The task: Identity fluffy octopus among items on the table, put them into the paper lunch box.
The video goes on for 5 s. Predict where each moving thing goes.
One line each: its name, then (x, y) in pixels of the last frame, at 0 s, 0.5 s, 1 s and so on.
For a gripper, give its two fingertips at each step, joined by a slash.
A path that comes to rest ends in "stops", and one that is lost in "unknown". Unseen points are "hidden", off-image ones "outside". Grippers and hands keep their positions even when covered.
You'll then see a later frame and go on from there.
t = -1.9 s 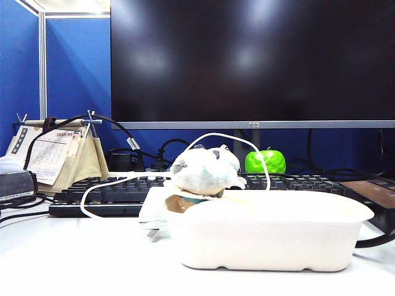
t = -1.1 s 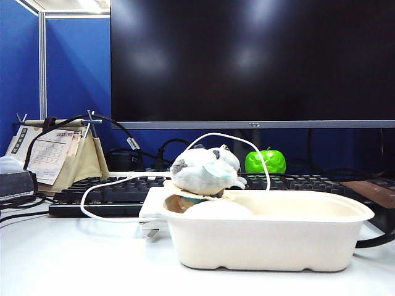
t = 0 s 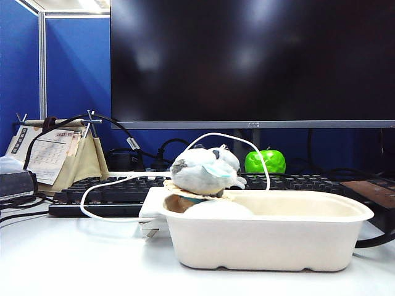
gray fluffy octopus plush: (221, 168) (221, 168) (221, 168) (221, 168) (222, 168) (225, 164) (227, 169) (228, 167) (236, 119) (271, 110) (296, 122)
robot's left gripper: outside (52, 66)/(52, 66) (101, 52)/(101, 52) (108, 59)/(108, 59) (136, 49)/(136, 49) (135, 49)/(135, 49) (136, 49)/(136, 49) (136, 49)/(136, 49) (135, 49)/(135, 49) (145, 38)/(145, 38) (151, 28)/(151, 28)
robot's right gripper: outside (307, 86)/(307, 86) (254, 112)/(254, 112) (237, 85)/(249, 101) (210, 131)/(239, 159) (203, 137)/(235, 162) (203, 161)/(239, 181) (208, 160)/(232, 173) (212, 107)/(236, 123) (242, 91)/(270, 113) (266, 117)/(302, 141)

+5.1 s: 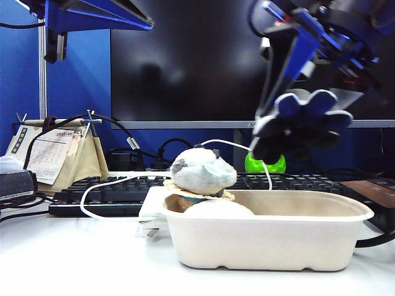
gray fluffy octopus plush: (301, 125) (309, 138) (315, 142) (313, 149) (300, 196) (297, 205) stops
robot's left gripper: (151, 28)/(151, 28) (149, 32)/(149, 32) (148, 35)/(148, 35) (148, 35)/(148, 35) (146, 37)/(146, 37) (148, 33)/(148, 33) outside outside outside outside outside
robot's right gripper: (262, 118)/(300, 142) (269, 138)/(310, 154) (272, 139)/(313, 155) (270, 139)/(315, 155) (261, 168)/(319, 185) (246, 116)/(291, 134) outside outside outside outside outside

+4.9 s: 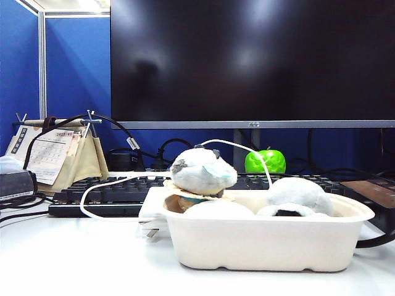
robot's left gripper: outside (27, 18)/(27, 18) (24, 53)/(24, 53) (13, 43)/(13, 43) outside outside outside outside outside outside outside

